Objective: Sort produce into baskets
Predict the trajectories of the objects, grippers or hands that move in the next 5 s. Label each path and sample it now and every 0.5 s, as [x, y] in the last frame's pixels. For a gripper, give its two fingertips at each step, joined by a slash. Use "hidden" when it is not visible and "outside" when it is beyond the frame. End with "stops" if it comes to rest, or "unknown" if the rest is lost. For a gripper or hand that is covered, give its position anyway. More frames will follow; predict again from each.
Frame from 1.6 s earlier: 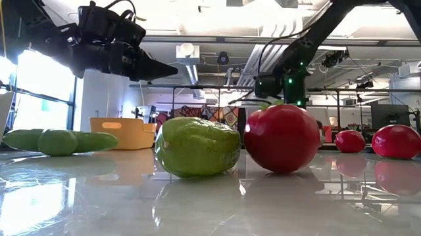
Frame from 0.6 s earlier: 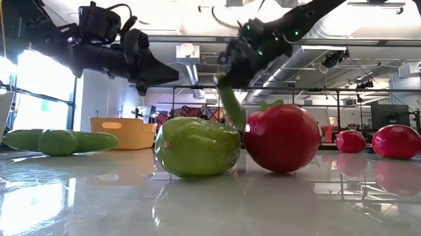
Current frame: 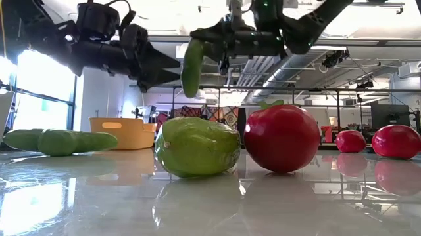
green cucumber: [192, 68] [195, 62] [196, 59] [194, 60] [191, 62] [179, 73] [162, 89] [144, 106] [138, 118] [139, 128] hidden
robot's left gripper: [180, 75]/[180, 64] [191, 62]/[192, 54] [192, 59]/[194, 49] [193, 55]/[194, 44] [198, 52]/[199, 45] [188, 64]/[190, 58] [151, 83]/[157, 80] [131, 108]/[139, 106] [134, 123]/[142, 120] [133, 131]/[142, 128] [130, 132]/[143, 127]
robot's right gripper: [191, 37]/[191, 45] [193, 31]/[193, 40] [193, 29]/[193, 38] [194, 23]/[192, 33] [194, 25]/[192, 38] [201, 49]/[202, 65] [220, 83]/[224, 94] [221, 77]/[226, 87] stops

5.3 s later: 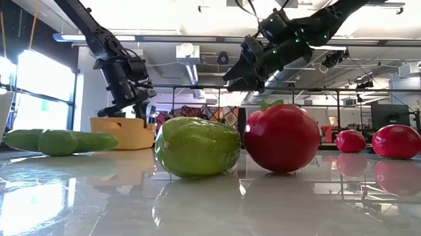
robot's left gripper: [130, 132]/[143, 127] [134, 118]/[145, 114] [175, 86]/[181, 80] [175, 68]/[177, 62] [170, 79]/[171, 75] [169, 85]/[170, 83] [173, 81]/[172, 78] [198, 92]/[196, 91] [205, 92]/[198, 89] [205, 88]/[195, 85] [205, 86]/[195, 83]
robot's right gripper: [223, 80]/[227, 90] [225, 84]/[229, 92] [213, 90]/[216, 97] [199, 108]/[206, 111] [195, 117]/[199, 120] [196, 127]/[200, 129] [198, 129]/[202, 130] [221, 117]/[222, 118] [248, 97]/[244, 102] [279, 59]/[269, 79] [279, 85]/[270, 104]

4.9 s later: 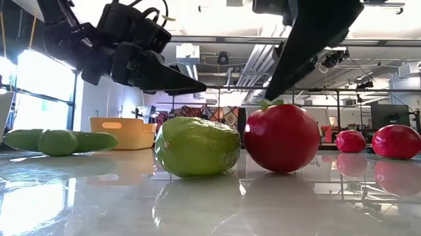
red tomato with green stem: [282, 138] [283, 138] [274, 123] [247, 85] [224, 53] [217, 45] [210, 36] [205, 32] [207, 46] [196, 55] [134, 43]
robot's left gripper: [205, 87]/[195, 84] [205, 86]/[195, 83] [204, 89]/[195, 85] [199, 55]/[184, 54] [196, 24]/[182, 49] [211, 30]/[201, 56] [206, 26]/[197, 60] [204, 15]/[199, 46] [203, 35]/[197, 60] [201, 54]/[194, 78] [171, 46]/[158, 59]
robot's right gripper: [279, 80]/[269, 100] [279, 103]/[266, 118] [285, 129]/[271, 137] [269, 55]/[256, 76] [222, 26]/[215, 57] [218, 24]/[210, 56] [204, 13]/[200, 47] outside/[195, 37] [205, 19]/[204, 49] [231, 15]/[228, 36] [230, 74]/[230, 75]

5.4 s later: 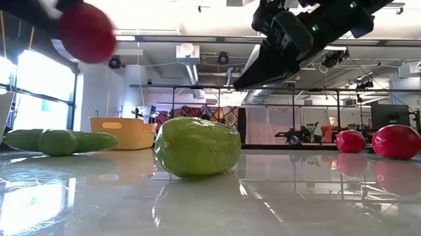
white basket: [4, 117] [4, 117] [4, 117] [4, 117] [4, 117] [4, 117] [3, 116] [3, 116] [5, 120] [7, 124] [12, 127]
robot's left gripper: [92, 31]/[62, 33] outside outside outside outside outside outside outside outside outside outside
robot's right gripper: [235, 89]/[235, 89] [235, 89]/[235, 89] [235, 89]/[235, 89] [235, 89]/[235, 89] [238, 93]/[238, 93] [241, 96]/[241, 96] [243, 96]/[243, 96] stops

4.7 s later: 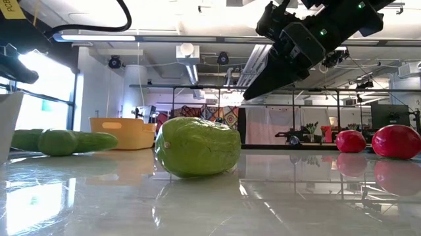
white basket: [7, 125] [16, 128] stops
robot's left gripper: outside outside [150, 44]/[150, 44] [197, 35]/[197, 35] [192, 54]/[192, 54] [192, 50]/[192, 50] [192, 47]/[192, 47] [191, 51]/[191, 51] [178, 53]/[178, 53] [175, 60]/[175, 60] [175, 65]/[175, 65]
robot's right gripper: [244, 98]/[244, 98] [240, 101]/[240, 101] [237, 98]/[237, 98] [239, 107]/[239, 107] [242, 118]/[242, 118] [240, 123]/[244, 123] [235, 114]/[246, 116] [226, 118]/[241, 122] [208, 129]/[222, 131] [209, 139]/[222, 141] [218, 142]/[226, 143]

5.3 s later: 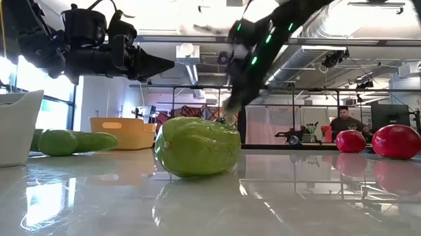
small green vegetable: [230, 113] [335, 72] hidden hidden hidden hidden hidden hidden hidden hidden hidden
robot's left gripper: [174, 65]/[174, 65] [174, 65]/[174, 65] [175, 65]/[175, 65] [177, 60]/[177, 60] [177, 60]/[177, 60] [177, 61]/[177, 61] [177, 63]/[177, 63] [177, 66]/[177, 66] [169, 80]/[169, 80] [123, 97]/[122, 95] [98, 122]/[94, 122]
robot's right gripper: [231, 107]/[238, 108] [327, 66]/[332, 68] outside outside outside outside outside [294, 114]/[298, 113] [255, 112]/[256, 112] stops

